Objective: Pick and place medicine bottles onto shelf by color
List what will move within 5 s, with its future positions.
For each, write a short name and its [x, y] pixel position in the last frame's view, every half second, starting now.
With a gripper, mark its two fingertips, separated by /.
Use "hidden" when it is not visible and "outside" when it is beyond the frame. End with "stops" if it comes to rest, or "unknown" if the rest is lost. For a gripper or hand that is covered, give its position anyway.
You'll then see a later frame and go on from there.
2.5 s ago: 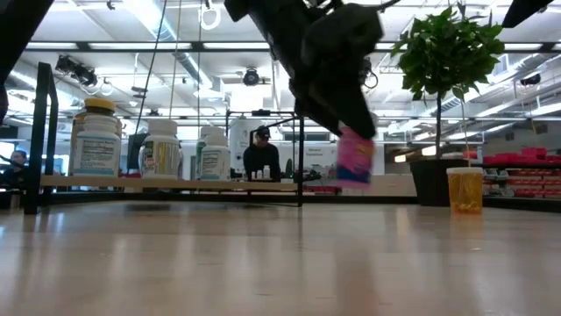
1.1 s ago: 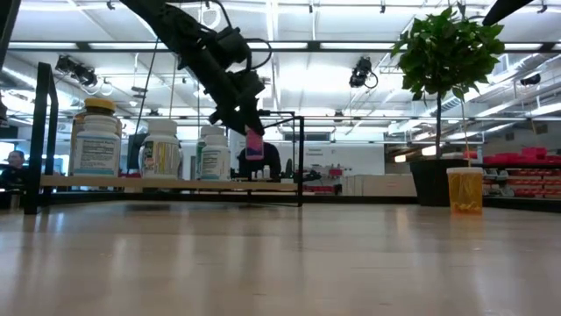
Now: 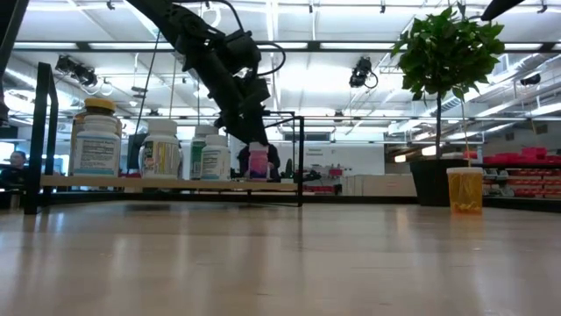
orange pill bottle: [465, 190] [465, 190] [465, 190] [465, 190] [465, 190] [466, 190] [462, 188] [425, 163] [349, 129] [272, 126] [264, 132]
robot's left gripper: [259, 147]/[268, 144] [257, 146]/[268, 142] [261, 96]/[270, 87] [248, 23]/[249, 9] outside outside [188, 0]/outside [188, 2]/outside [188, 2]/outside [187, 2]/outside [184, 5]/outside
robot's right gripper: outside/[486, 21] outside/[485, 19] [460, 52]/[502, 64] [447, 109]/[481, 112] [466, 163]/[498, 160] [457, 178]/[484, 177] [461, 184]/[483, 184] [426, 158]/[441, 161] [343, 116]/[357, 124] [271, 117]/[285, 123] [266, 137]/[278, 140]

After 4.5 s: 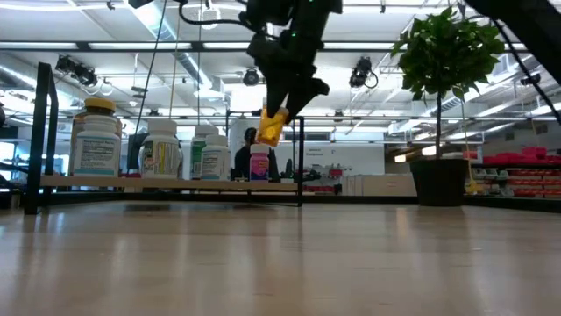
orange pill bottle: [272, 126] [264, 132] [256, 139] [254, 140] [255, 141] [257, 142] [258, 143] [258, 147] [258, 154] [257, 161] [257, 164]
robot's right gripper: [271, 117]/[285, 123] [266, 137]/[278, 140] [260, 135]/[265, 135] [263, 135]/[259, 132] [271, 140]/[266, 137] [264, 138]/[260, 133] [268, 139]/[263, 137] [268, 139]/[263, 137] [266, 139]/[263, 137] [259, 126]/[262, 127] [264, 117]/[260, 111]

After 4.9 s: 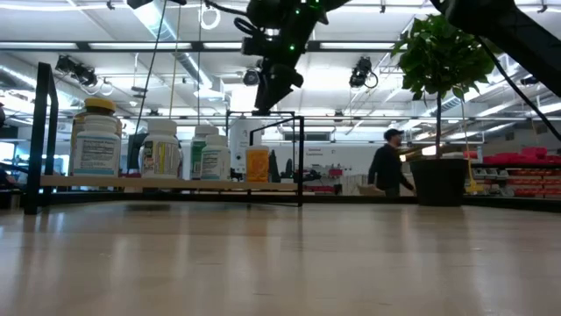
robot's left gripper: [186, 3]/outside outside [192, 2]/outside [203, 43]/[211, 34] [233, 79]/[243, 70] [240, 100]/[252, 91] [249, 122]/[260, 116] [251, 134]/[262, 131] [257, 136]/[268, 133] [264, 142]/[276, 139] [260, 146]/[272, 144]
robot's right gripper: [261, 113]/[257, 108] [259, 120]/[255, 115] [264, 129]/[260, 122] [283, 90]/[290, 89] [301, 63]/[312, 66] [306, 59]/[316, 63] [306, 59]/[316, 63] [305, 59]/[316, 63] [306, 60]/[317, 63] [310, 61]/[320, 65] [310, 62]/[320, 65]

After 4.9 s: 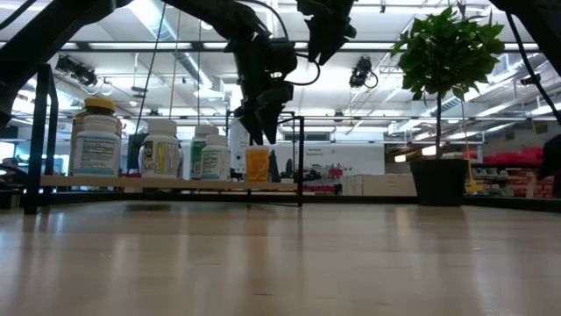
pink bottle with white cap: hidden hidden [260, 162] [260, 162] [259, 162] [253, 162] [246, 162] hidden hidden hidden hidden
orange pill bottle: [257, 164] [250, 163] [243, 162] stops
robot's left gripper: [262, 146]/[274, 144] [257, 146]/[270, 145] [249, 158]/[263, 158] [253, 159]/[267, 159] [254, 157]/[265, 160] [256, 157]/[263, 159] [246, 159]/[252, 160] [239, 159]/[246, 161] [240, 159]/[249, 161] [245, 135]/[256, 134] [249, 110]/[246, 101]

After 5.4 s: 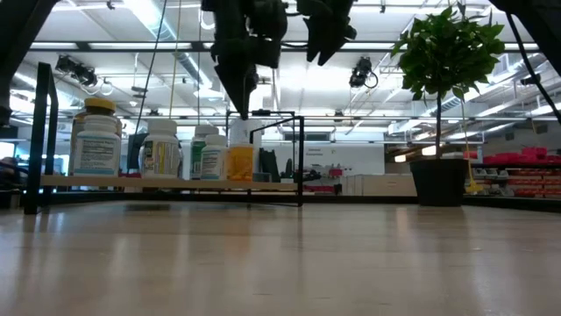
orange pill bottle: [240, 162] [240, 162] [240, 162] [240, 162] [240, 162] [240, 162] [245, 163] [250, 163] [259, 164] stops
robot's left gripper: [246, 119]/[241, 112] [243, 125]/[238, 118] [251, 127]/[246, 120] [250, 138]/[243, 133] [253, 145]/[247, 141] [249, 158]/[242, 154] [246, 160]/[240, 157] [253, 160]/[249, 158] [266, 158]/[263, 159] [260, 158]/[259, 160] [261, 157]/[262, 159]
robot's right gripper: [309, 61]/[320, 65] [335, 60]/[344, 62] [363, 21]/[373, 25] stops

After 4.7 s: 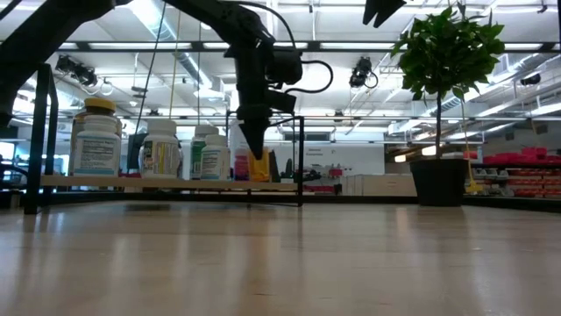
robot's left gripper: [261, 158]/[260, 160] [264, 153]/[266, 155] [269, 119]/[275, 115] [253, 22]/[255, 11] outside outside outside outside outside outside outside
robot's right gripper: [364, 24]/[374, 27] [364, 24]/[374, 27] [363, 24]/[374, 28] [373, 4]/[379, 12] [366, 17]/[367, 22] [404, 48]/[405, 52] [415, 85]/[415, 85] [415, 91]/[415, 92] [416, 72]/[416, 72] [416, 71]/[416, 71] [438, 11]/[437, 12]

